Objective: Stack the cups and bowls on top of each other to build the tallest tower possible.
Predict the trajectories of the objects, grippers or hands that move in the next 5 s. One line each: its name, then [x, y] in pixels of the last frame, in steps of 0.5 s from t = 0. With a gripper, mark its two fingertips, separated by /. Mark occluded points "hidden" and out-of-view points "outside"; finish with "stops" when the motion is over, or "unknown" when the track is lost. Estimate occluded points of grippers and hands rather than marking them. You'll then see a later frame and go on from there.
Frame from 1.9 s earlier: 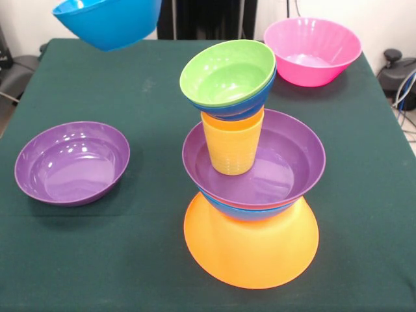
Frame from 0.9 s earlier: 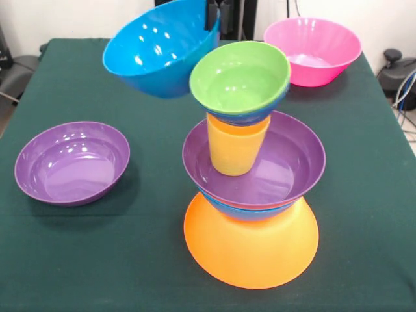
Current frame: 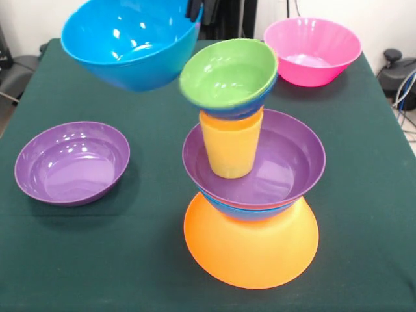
large blue bowl: [133, 36] [113, 37] [95, 43] [77, 40] [69, 34] [92, 40] [151, 44] [191, 45] [200, 45] [195, 41] [208, 38]
small green bowl: [229, 75] [228, 76] [225, 77] [223, 79] [224, 82] [225, 82] [225, 82] [225, 82] [225, 82] [221, 80] [222, 74]
small dark blue bowl: [230, 84] [229, 84] [226, 85] [224, 88] [225, 90] [227, 91] [227, 91] [227, 91] [227, 91] [223, 89] [223, 85]
black gripper: [192, 20]/[207, 25] [172, 23]/[189, 28] [157, 29]/[174, 34] [140, 26]/[158, 32] [132, 19]/[151, 27] [160, 20]/[179, 27] [218, 21]/[237, 26] [259, 21]/[278, 24] [267, 21]/[285, 24] [260, 23]/[277, 25] [270, 20]/[288, 22]

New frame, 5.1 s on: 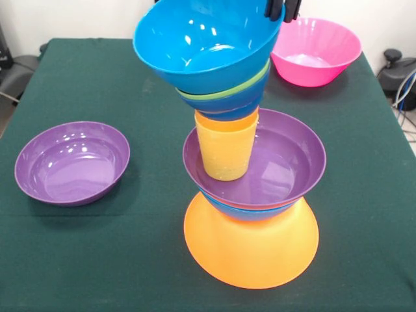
large blue bowl: [209, 38] [219, 39] [214, 39] [194, 48] [186, 52] [183, 50] [198, 50] [209, 50] stops
small green bowl: [222, 73] [226, 73] [223, 74] [211, 80] [206, 83] [203, 82] [214, 82] [222, 82] stops
small dark blue bowl: [223, 84] [227, 85] [224, 86] [213, 92] [209, 94] [205, 93] [216, 93] [223, 93] stops
black gripper: [272, 20]/[289, 22] [282, 19]/[299, 21] [277, 20]/[294, 22] [259, 30]/[276, 33] [250, 33]/[268, 36] [248, 33]/[265, 36] [264, 36]/[281, 39] [271, 38]/[299, 43] [258, 40]/[312, 47] stops

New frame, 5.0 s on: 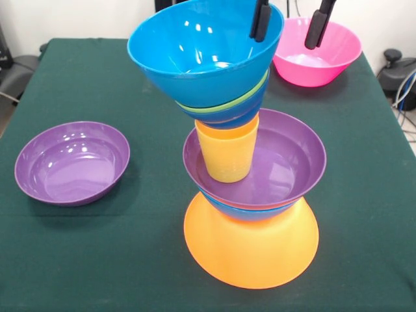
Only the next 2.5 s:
black gripper: [257, 41]/[311, 49] [255, 32]/[310, 41] [254, 16]/[312, 26] [255, 3]/[317, 12] [259, 0]/[322, 3] outside

